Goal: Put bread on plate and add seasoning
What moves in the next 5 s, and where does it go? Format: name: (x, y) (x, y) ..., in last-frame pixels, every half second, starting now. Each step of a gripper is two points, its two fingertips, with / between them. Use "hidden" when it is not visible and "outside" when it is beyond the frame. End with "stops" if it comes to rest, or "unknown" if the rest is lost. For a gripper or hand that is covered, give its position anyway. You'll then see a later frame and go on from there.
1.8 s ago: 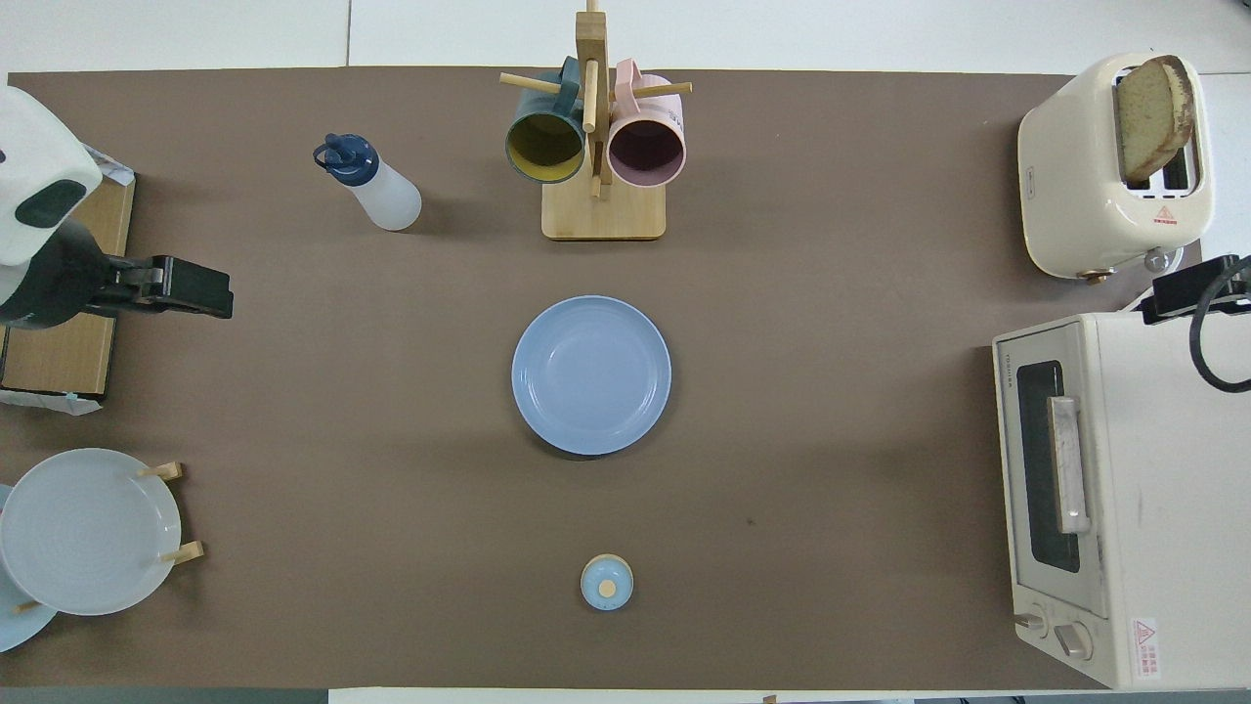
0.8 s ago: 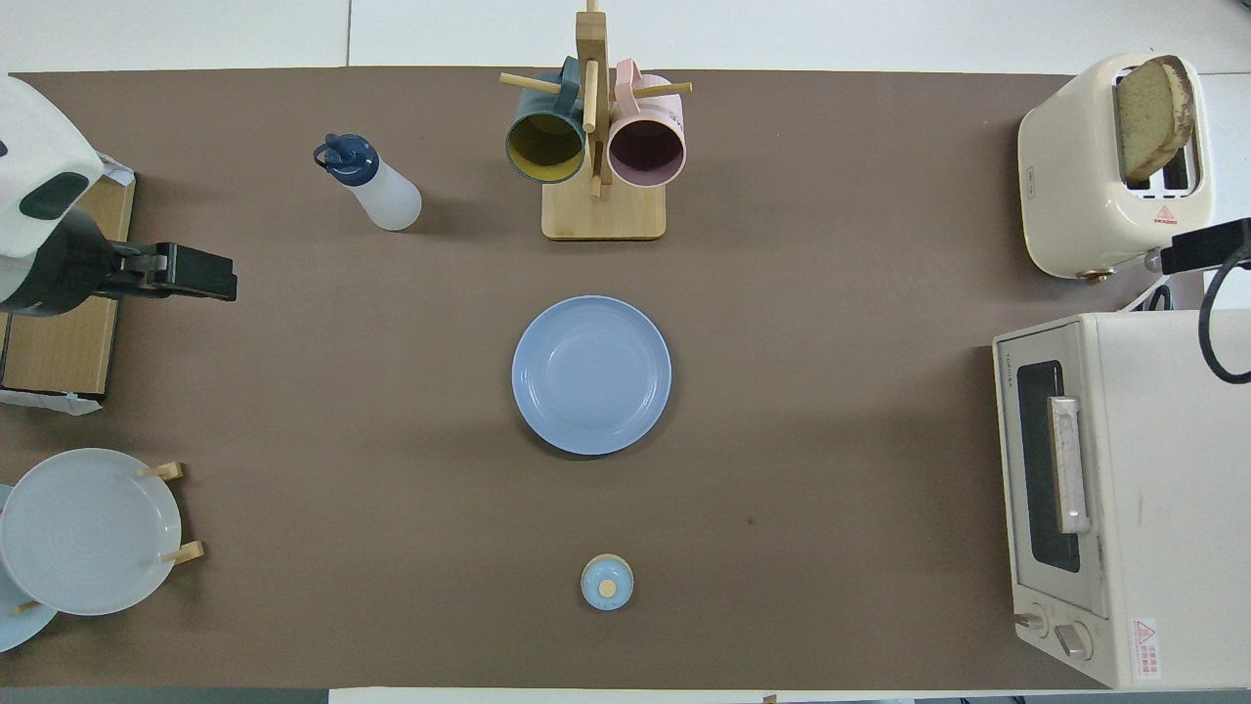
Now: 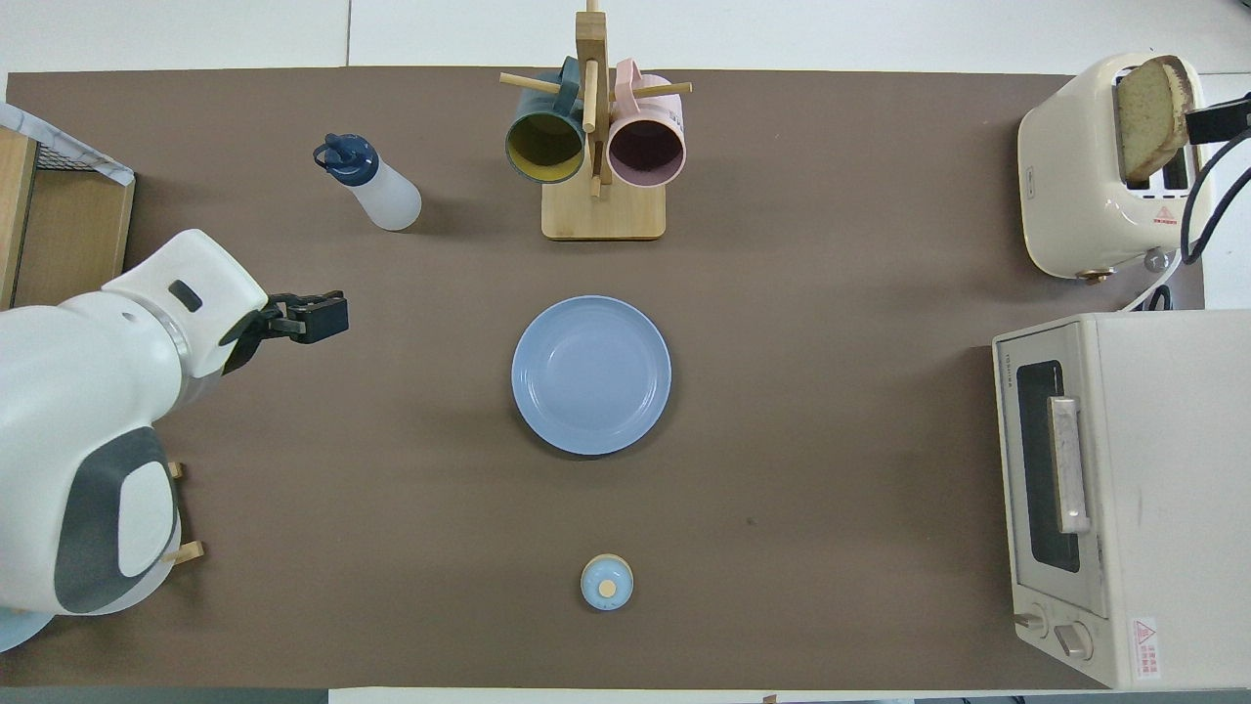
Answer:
slice of bread: (1149, 125) (1149, 125) (1149, 125) (1153, 123) (1145, 129) (989, 194) (770, 287) (624, 344) (584, 351) (587, 365) (600, 377)
robot's left gripper: (335, 296)/(247, 291) (395, 305)/(318, 300) (428, 284)/(360, 281) (418, 251)/(349, 249) (423, 217)/(351, 217) (419, 197)/(346, 198) (389, 164)/(315, 169) (394, 157)/(321, 161) (404, 163)/(332, 166) stops
robot's right gripper: outside/(1198, 118) outside/(1169, 95) (1216, 82)/(1138, 103) (1173, 111)/(1163, 115) (1242, 81)/(1232, 86) (1062, 142)/(1054, 147) (777, 276)/(770, 276) (621, 346)/(615, 346) (608, 349)/(603, 348) (619, 360)/(614, 360) (631, 378)/(625, 378)

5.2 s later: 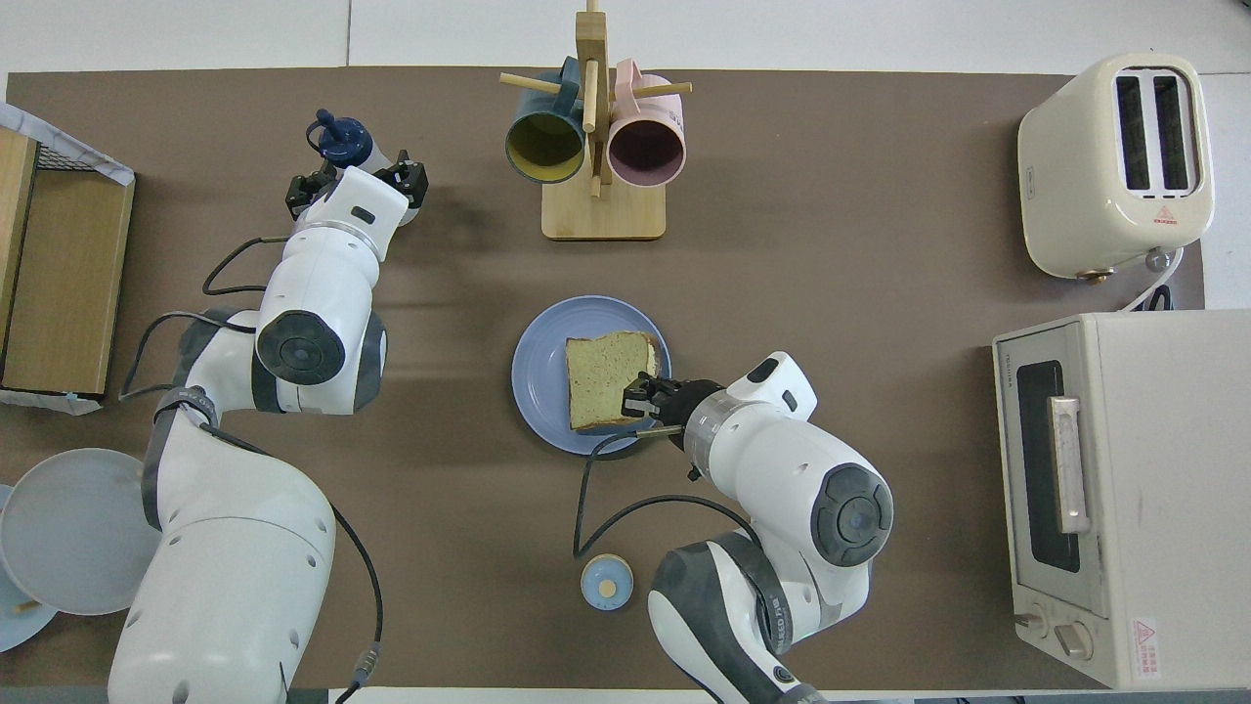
squeeze bottle with blue cap: (368, 170) (362, 167) (352, 162) (332, 135) (294, 172) (343, 255) (414, 360) (468, 444) (511, 509) (520, 517) (522, 513)
robot's left gripper: (402, 152)/(333, 161) (386, 150)/(350, 155) (369, 143)/(338, 149) (353, 115)/(319, 120) (326, 165)/(288, 161) (367, 259)/(330, 240) (464, 387)/(434, 350) (487, 485)/(468, 439) (535, 550)/(523, 499) (552, 553)/(542, 501) (551, 548)/(540, 496)
robot's right gripper: (647, 379)/(642, 379) (673, 381)/(632, 377) (713, 348)/(646, 342) (850, 290)/(772, 288) (1007, 327)/(914, 329) (1158, 318)/(1051, 316) (1160, 313)/(1055, 310) (1185, 310)/(1080, 303) (1187, 309)/(1082, 302) (1189, 304)/(1083, 296) (1204, 310)/(1097, 303)

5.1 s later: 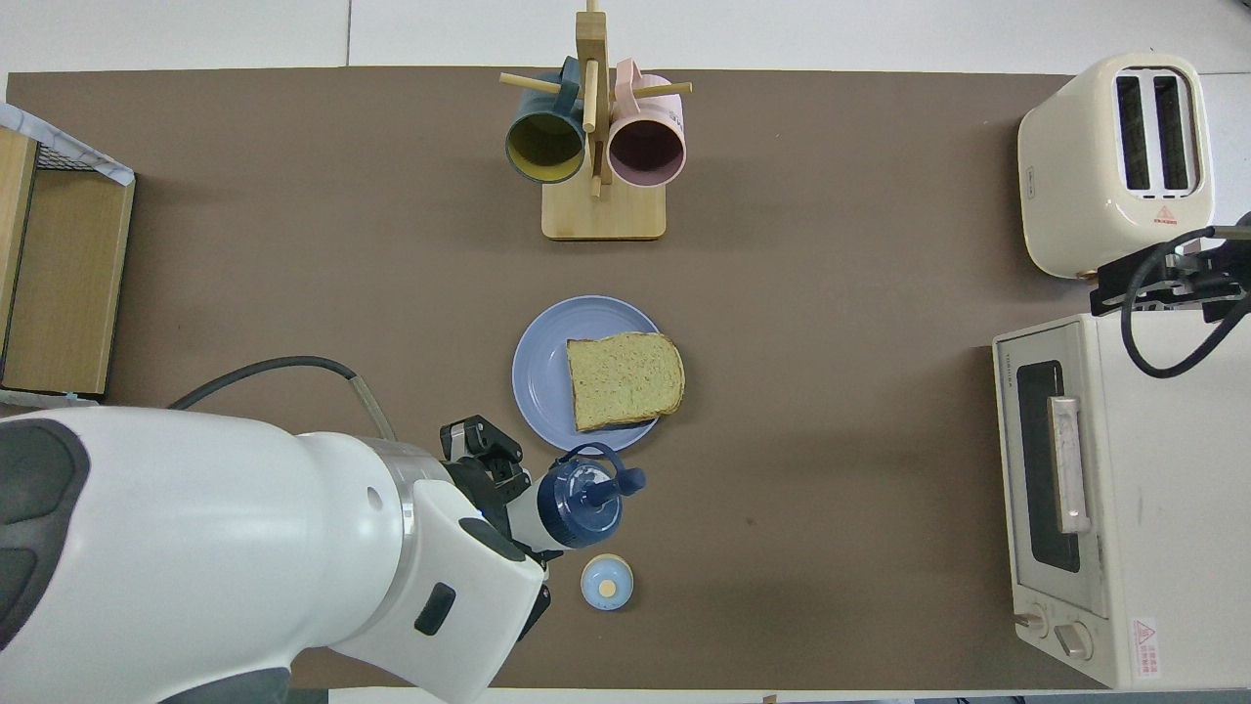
squeeze bottle with blue cap: (522, 512) (518, 510) (518, 510) (518, 510) (518, 510) (523, 519) (526, 524) (529, 526) (530, 526) (537, 529) (546, 532)
robot's left gripper: (550, 547)/(540, 496) (548, 545)/(537, 494) (548, 545)/(537, 494) (547, 545)/(536, 494) (548, 546)/(537, 494) (557, 554)/(546, 503) (561, 559)/(552, 507) (562, 561)/(553, 509) (564, 561)/(555, 509) stops
robot's right gripper: (1205, 309)/(1099, 304) (1205, 309)/(1099, 304) (1118, 341)/(1026, 329) (986, 437)/(882, 423) (760, 526)/(651, 520) (649, 485)/(574, 480) (658, 479)/(588, 477) (661, 489)/(606, 491) (646, 488)/(628, 489) (675, 456)/(668, 455) (795, 373)/(771, 372)

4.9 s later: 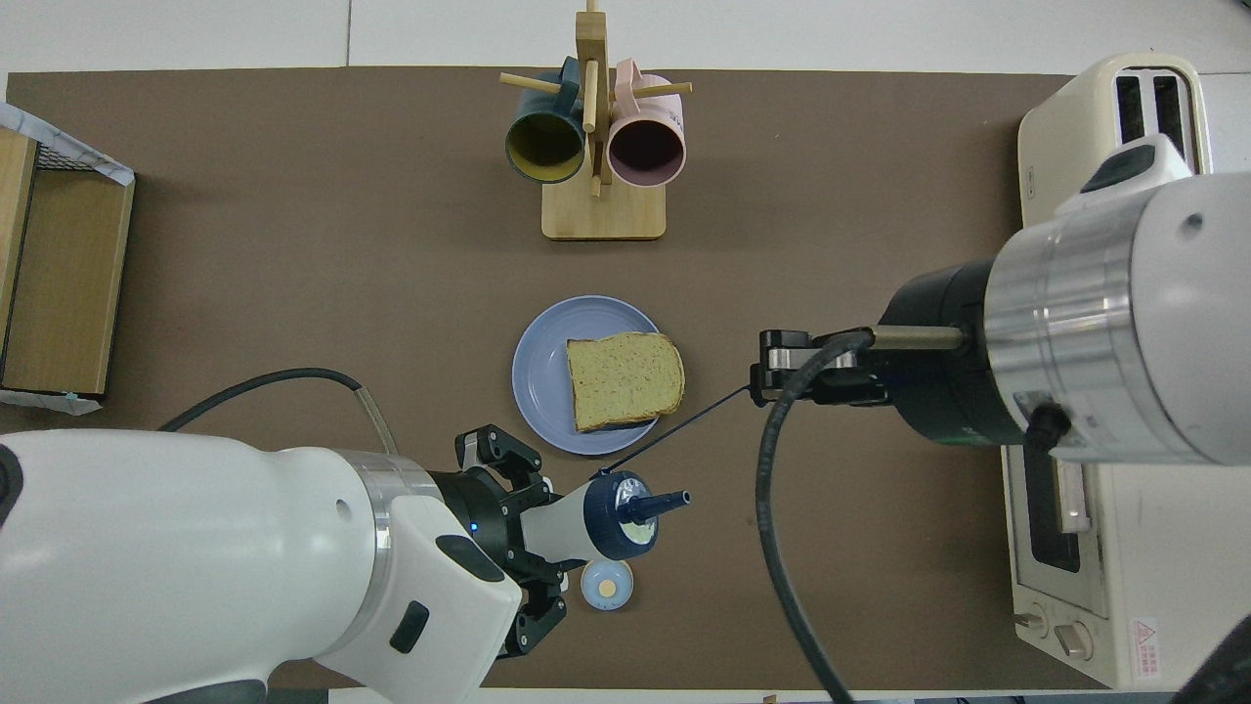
squeeze bottle with blue cap: (547, 532) (542, 532) (538, 532) (527, 521) (515, 498) (509, 477) (504, 448) hidden hidden hidden (483, 424)
robot's left gripper: (573, 557)/(564, 504) (568, 559)/(559, 507) (566, 558)/(557, 506) (552, 547)/(543, 496) (533, 521)/(524, 474) (521, 501)/(512, 456) (507, 471)/(500, 430) (512, 439)/(506, 401) (513, 443)/(509, 406) (489, 443)/(486, 406) (474, 439)/(470, 404)
robot's right gripper: (764, 384)/(758, 384) (914, 308)/(832, 305) (1082, 250)/(977, 260) (1127, 216)/(1022, 226) (1121, 223)/(1023, 227) (1123, 242)/(1028, 243) (1111, 253)/(1016, 255) (1118, 257)/(1021, 262) (1145, 257)/(1042, 261) (1164, 288)/(1060, 291) (1154, 325)/(1053, 330)

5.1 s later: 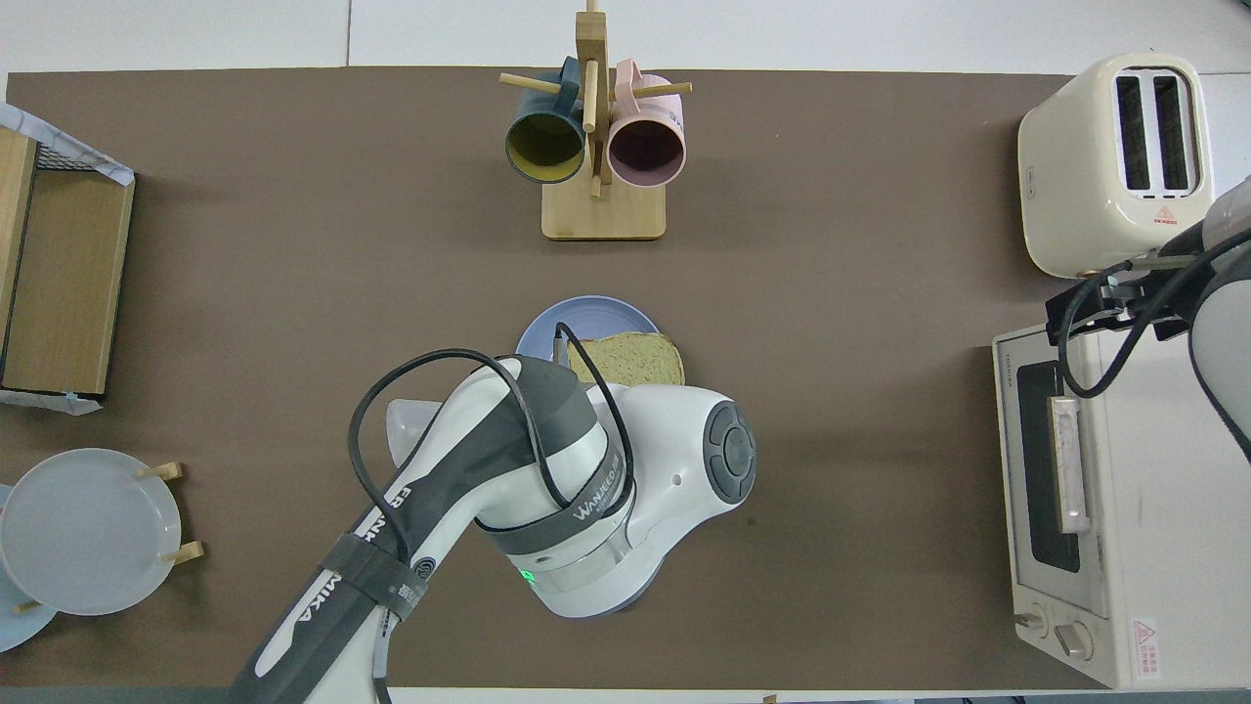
squeeze bottle with blue cap: (483, 424) (463, 412) (471, 412) (544, 478) (544, 486) (463, 408) (482, 412) (550, 465) (518, 442) (470, 400) (502, 420)
robot's left gripper: (467, 437)/(463, 401) (432, 413)/(428, 378) (442, 412)/(439, 377) (530, 489)/(528, 453) (529, 491)/(525, 456) (441, 409)/(431, 375) (460, 409)/(450, 375) (555, 486)/(549, 452) (506, 448)/(495, 416) (440, 397)/(425, 365) (512, 440)/(501, 408)
robot's right gripper: (1155, 328)/(1054, 333) (1165, 335)/(1062, 340) (1175, 327)/(1071, 331) (1220, 330)/(1113, 329) stops

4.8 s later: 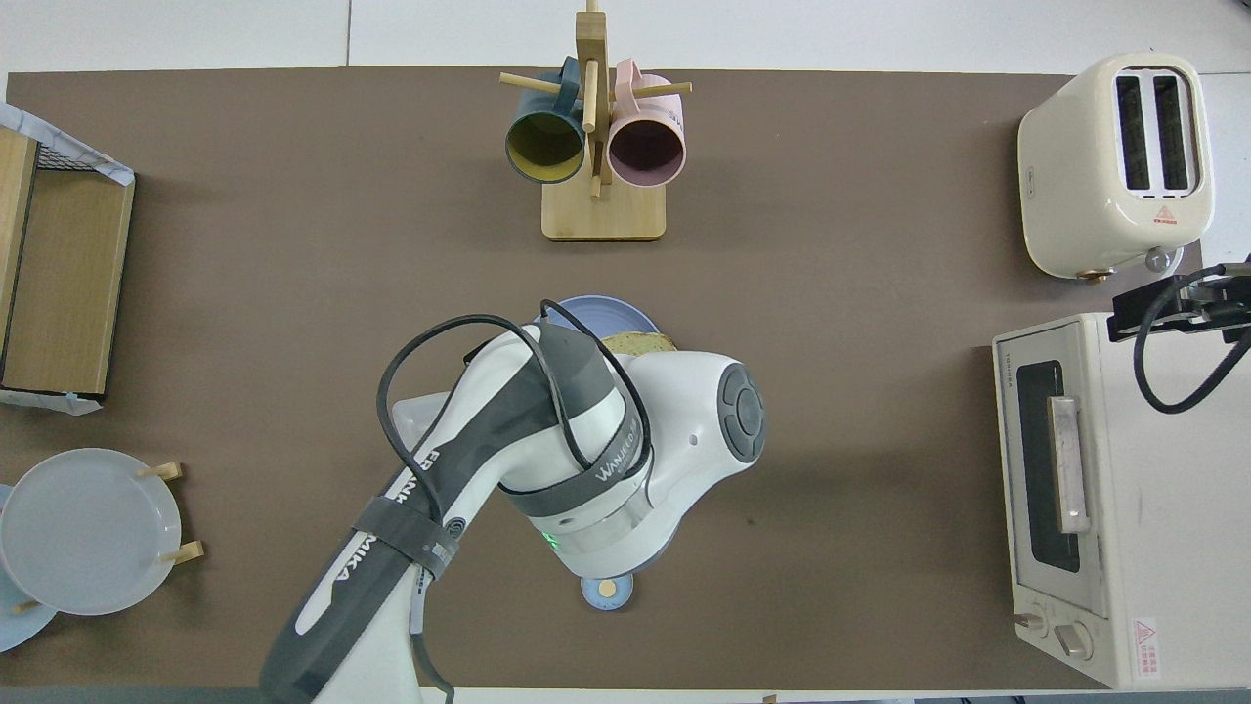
squeeze bottle with blue cap: (481, 409) (532, 437) (510, 420) (477, 388) (399, 336) (282, 284) (244, 259) (264, 240) (291, 236) (340, 229) (374, 223)
robot's left gripper: (475, 415)/(463, 383) (532, 447)/(520, 417) (514, 424)/(498, 393) (486, 398)/(466, 365) (412, 350)/(386, 316) (323, 313)/(290, 279) (275, 267)/(238, 239) (285, 240)/(247, 216) (321, 234)/(283, 219) (367, 220)/(332, 210) (398, 212)/(366, 205)

